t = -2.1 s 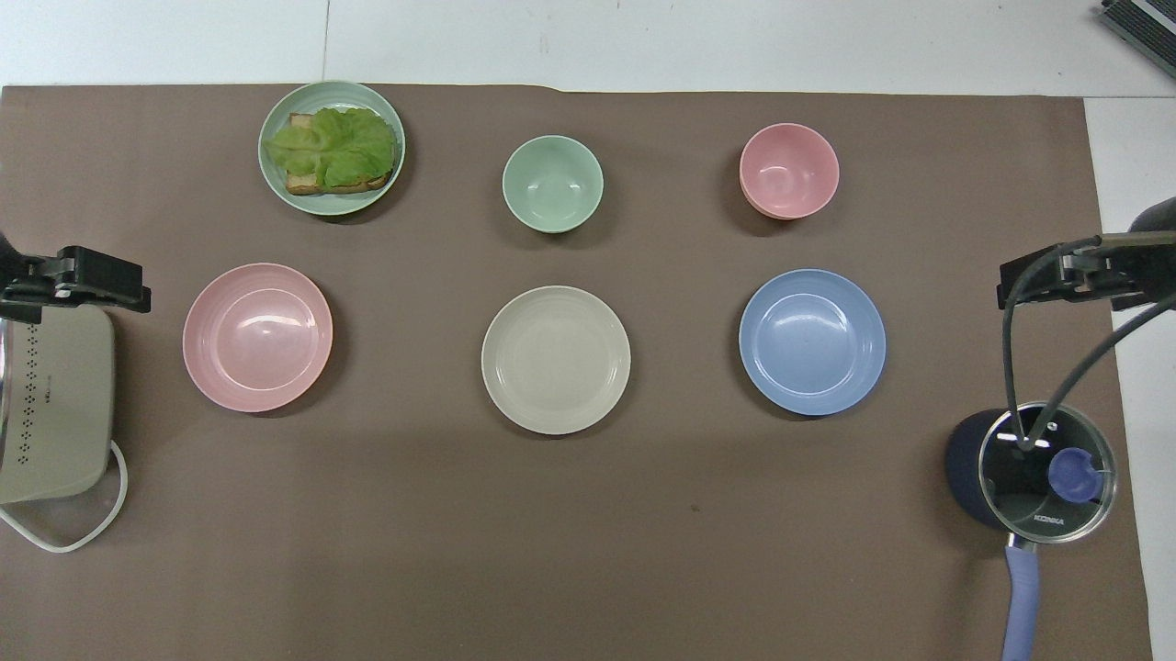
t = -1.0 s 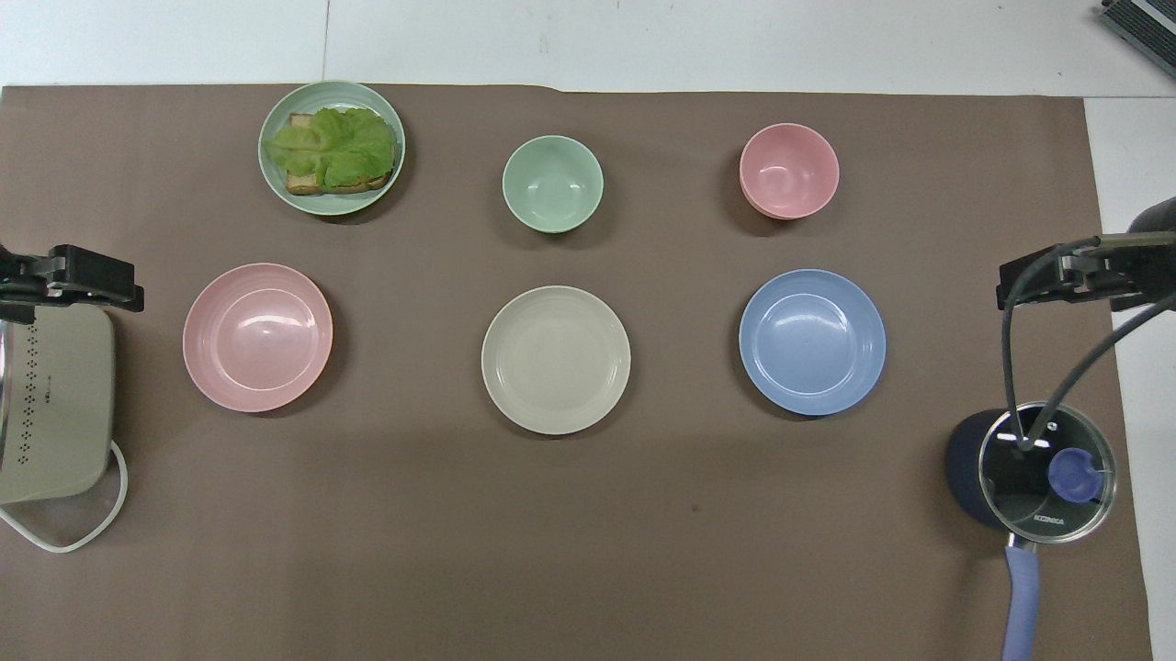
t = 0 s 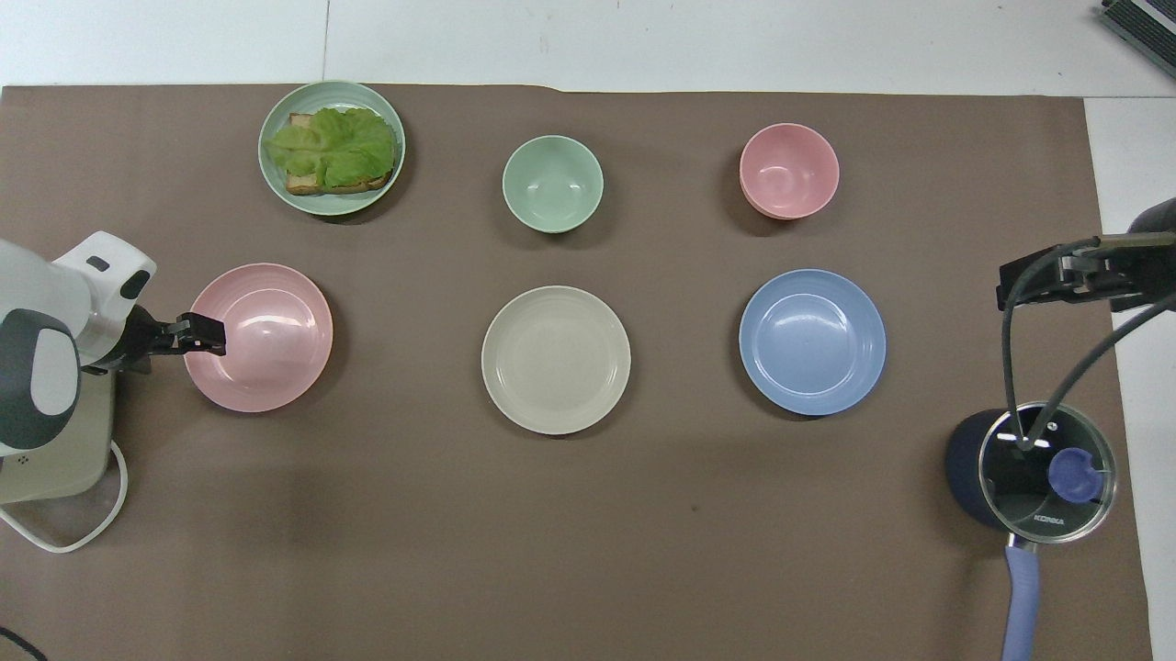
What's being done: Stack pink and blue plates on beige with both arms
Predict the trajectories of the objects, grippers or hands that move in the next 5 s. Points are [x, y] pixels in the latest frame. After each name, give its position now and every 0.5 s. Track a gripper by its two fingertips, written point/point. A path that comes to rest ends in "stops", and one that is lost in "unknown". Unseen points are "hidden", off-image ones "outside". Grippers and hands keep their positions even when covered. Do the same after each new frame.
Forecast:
pink plate: [257, 336] [256, 336] [256, 337] [308, 325] [445, 305] [524, 320] [549, 339] [555, 354] stops
robot's left gripper: [217, 345]/[147, 362] [212, 360]/[152, 381] [200, 366]/[188, 370] [206, 349]/[203, 351] [389, 341]/[386, 343] [474, 360]/[471, 361] [497, 355]/[470, 370] [410, 319]/[344, 355] [209, 273]/[123, 296] [120, 268]/[19, 275] [104, 268]/outside
robot's right gripper: [1118, 299]/[1010, 298] [1119, 299]/[1011, 298] [1106, 290]/[1000, 290] [1113, 292]/[1006, 291] [1113, 293]/[1006, 292] [1113, 293]/[1006, 292] [1113, 293]/[1006, 292] [1112, 295]/[1005, 294] [1061, 289]/[969, 288] [968, 305]/[898, 306] [927, 326]/[866, 322]

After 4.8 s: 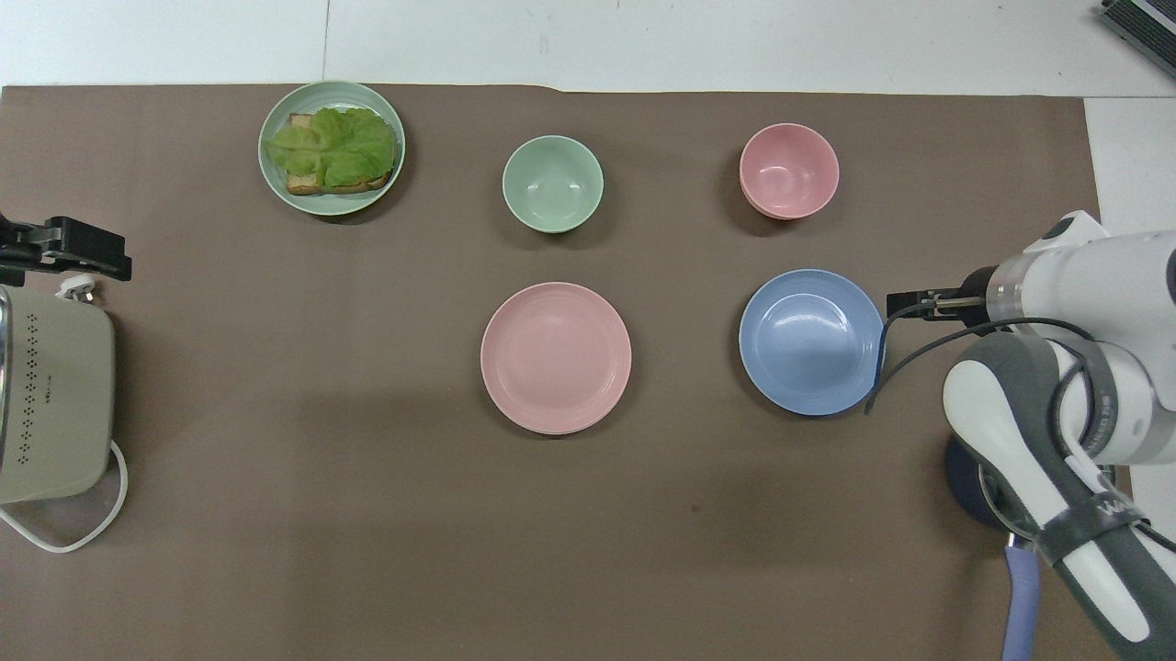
blue plate: [812, 342] [812, 342] [809, 341] [787, 337] [754, 331] [618, 356] [556, 363] [562, 358] [579, 360] [557, 360] [557, 360]
robot's right gripper: [936, 318]/[872, 315] [911, 338]/[854, 335] [877, 342]/[868, 341] [852, 332]/[849, 331] [698, 344]/[695, 344] [643, 356]/[639, 356] [629, 359]/[626, 359] [642, 337]/[609, 337] [705, 307]/[643, 303] [715, 306]/[653, 303] [888, 310]/[813, 304]

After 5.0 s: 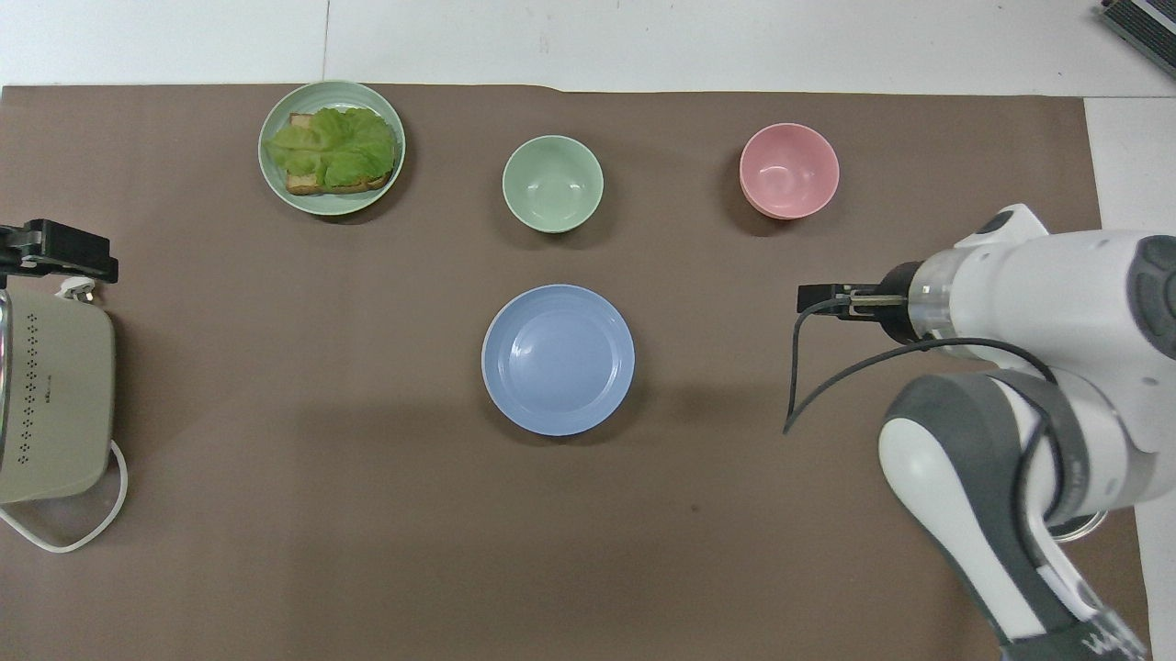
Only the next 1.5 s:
robot's right gripper: [891, 311]/[816, 305] [1057, 333]/[957, 324] [1095, 308]/[987, 300] [1093, 306]/[985, 300]

